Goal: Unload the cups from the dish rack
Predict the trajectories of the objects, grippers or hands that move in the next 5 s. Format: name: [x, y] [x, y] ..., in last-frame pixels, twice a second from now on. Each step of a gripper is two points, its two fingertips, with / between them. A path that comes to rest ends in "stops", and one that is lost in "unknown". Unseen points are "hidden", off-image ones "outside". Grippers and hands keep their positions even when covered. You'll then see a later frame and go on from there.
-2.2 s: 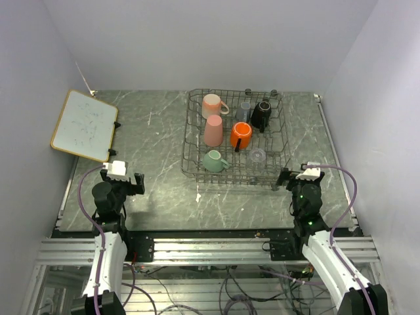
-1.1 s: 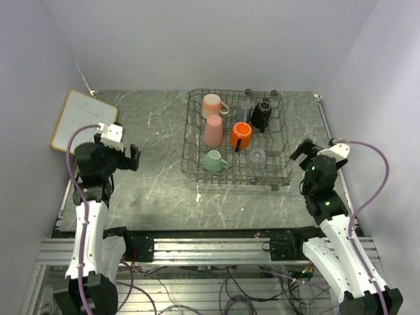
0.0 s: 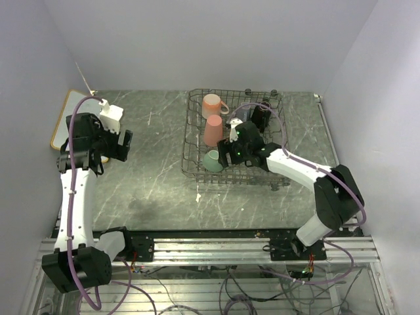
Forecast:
green mug: [214, 161] [213, 161] [211, 159] [205, 151] [189, 145] [175, 162] [167, 164] [162, 157] [156, 135] [154, 132] [153, 129]
robot's left gripper: [107, 139]/[129, 148] [110, 141]/[131, 152] [118, 142]/[136, 155] [125, 142]/[142, 157] [151, 143]/[161, 164] [153, 149]/[161, 171] [156, 146]/[161, 159] [157, 150]/[157, 151] [149, 134]/[149, 134] [150, 131]/[150, 131] [142, 130]/[152, 132]
robot's right gripper: [219, 161]/[234, 155] [219, 168]/[228, 163] [214, 166]/[218, 163] [214, 154]/[215, 153] [195, 152]/[196, 152] [186, 170]/[186, 170] [175, 175]/[175, 176] [182, 153]/[189, 160] [222, 137]/[239, 142] [230, 142]/[251, 146] [228, 146]/[249, 149]

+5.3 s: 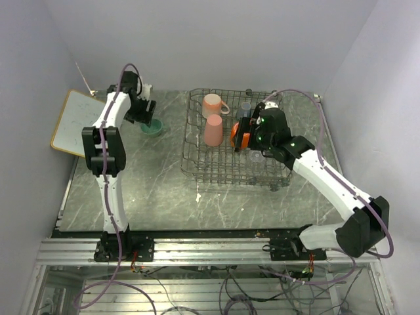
orange mug with black handle: [241, 136] [241, 136] hidden hidden [240, 136] [238, 124] [208, 146] [184, 158] [170, 159] [166, 155] [143, 140]
robot's left gripper: [135, 122]/[151, 126] [125, 111]/[145, 119] [126, 132]/[146, 138] [131, 135]/[149, 142] [130, 136]/[148, 145] [133, 139]/[149, 152] [147, 141]/[157, 163] [157, 142]/[164, 167] [159, 141]/[162, 149] [159, 143]/[161, 145] [133, 136]/[134, 137]
robot's right gripper: [233, 139]/[255, 141] [232, 140]/[254, 142] [232, 142]/[246, 143] [236, 144]/[245, 145] [240, 145]/[242, 145] [242, 134]/[244, 134] [210, 158]/[212, 158] [192, 167]/[192, 168] [179, 167]/[179, 169] [183, 158]/[180, 170] [222, 129]/[230, 140]

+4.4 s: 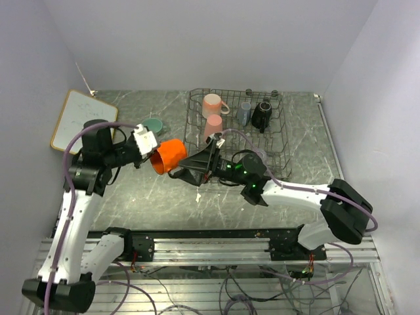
orange mug with black handle: [169, 157] [145, 142] [132, 142] [130, 135] [134, 132] stops
robot's left gripper: [161, 144]/[162, 147] [138, 137]/[140, 138] [118, 146]/[119, 146] [119, 132]/[121, 133] [123, 133]/[125, 134] [117, 132]/[135, 136] [106, 112]/[127, 118] [114, 126]/[134, 131] [115, 129]/[135, 135] [115, 130]/[135, 136] [119, 132]/[138, 138]
robot's right gripper: [178, 162]/[174, 172] [218, 130]/[224, 142] [235, 137]/[250, 147] [245, 135]/[261, 145] [254, 132]/[269, 144] [255, 133]/[272, 143] [259, 117]/[280, 125] [258, 123]/[275, 125] [259, 128]/[271, 129] [261, 124]/[268, 124] [264, 127]/[267, 127]

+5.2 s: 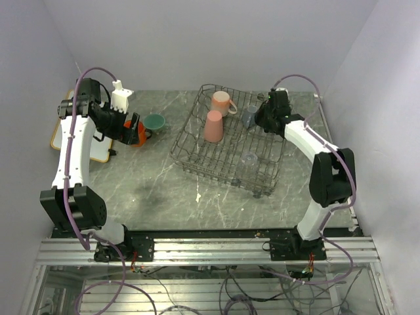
black mug: [264, 115] [251, 118] [207, 128] [177, 139] [166, 146] [157, 149] [145, 148] [144, 155] [145, 154] [149, 151] [160, 142]
robot's left gripper: [121, 134]/[139, 142] [125, 137]/[140, 149] [143, 133]/[152, 155] [151, 126]/[159, 150] [157, 130]/[159, 137] [152, 135]/[153, 137] [136, 141]/[138, 143] [138, 151]/[139, 153] [136, 152]/[138, 153] [144, 148]/[146, 149] [153, 139]/[154, 140]
robot's right gripper: [267, 123]/[270, 124] [260, 125]/[263, 125] [210, 139]/[212, 140] [182, 153]/[182, 154] [169, 160]/[169, 161] [179, 143]/[188, 149] [222, 160]/[235, 165] [260, 154]/[271, 161] [274, 156]/[282, 163] [279, 158]/[288, 164] [284, 150]/[294, 157]

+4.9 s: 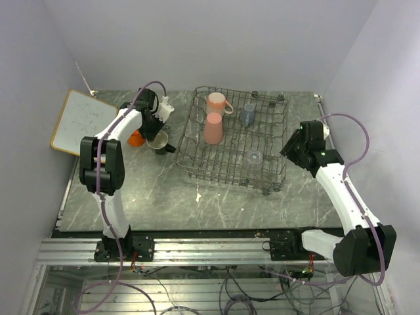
peach and cream mug: [217, 105] [217, 105] [217, 105] [217, 105] [217, 105] [217, 105] [217, 105] [215, 104] [206, 112] [195, 127] [197, 143]
pink tumbler: [213, 129] [213, 129] [213, 129] [213, 129] [213, 129] [213, 129] [213, 129] [213, 129] [216, 135] [221, 144] [231, 147]
small blue-grey cup: [247, 115] [247, 115] [247, 115] [247, 115] [247, 115] [247, 115] [247, 115] [246, 115] hidden hidden [209, 118]
clear glass: [253, 163] [253, 163] [253, 163] [253, 163] [253, 163] [253, 163] [253, 163] [253, 162] hidden hidden [268, 121]
robot's left gripper: [153, 139]/[154, 141] [149, 128]/[158, 135] [140, 107]/[156, 120] [142, 129]/[157, 143] [146, 131]/[159, 145] [146, 133]/[158, 147] [145, 134]/[157, 148] [147, 135]/[158, 149] [147, 135]/[159, 149] [147, 136]/[158, 150] [146, 138]/[158, 152]
robot's right gripper: [283, 151]/[293, 158] [279, 132]/[293, 141] [242, 113]/[259, 118] [226, 105]/[241, 106] [220, 109]/[233, 109] [220, 111]/[224, 111] [222, 108]/[235, 106] [219, 106]/[231, 104] [217, 113]/[222, 112] [207, 121]/[209, 120] [208, 122]/[209, 121]

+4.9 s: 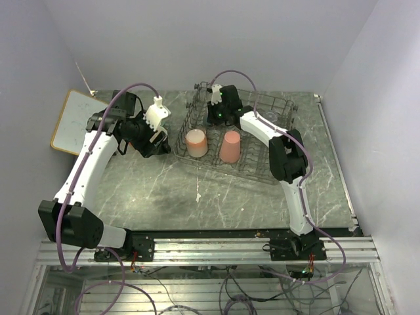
peach and cream mug: [197, 142] [201, 150] [205, 154] [213, 159] [224, 165] [225, 166] [225, 166] [228, 163] [229, 164] [229, 166] [230, 168]
pink tumbler: [230, 147] [236, 148] [237, 147] [242, 146] [247, 144] stops
small blue-grey cup: [210, 117] [205, 121] hidden hidden [204, 136] stops
clear glass: [268, 122] [264, 116] [262, 112] [254, 108] [244, 104] stops
robot's right gripper: [207, 121]/[208, 121] [197, 124]/[211, 121] [197, 140]/[208, 137] [208, 145]/[212, 143] [224, 150]/[226, 149] [217, 149]/[239, 142] [216, 169]/[238, 161] [222, 161]/[242, 154] [225, 164]/[244, 157] [221, 149]/[242, 142] [219, 163]/[240, 154]

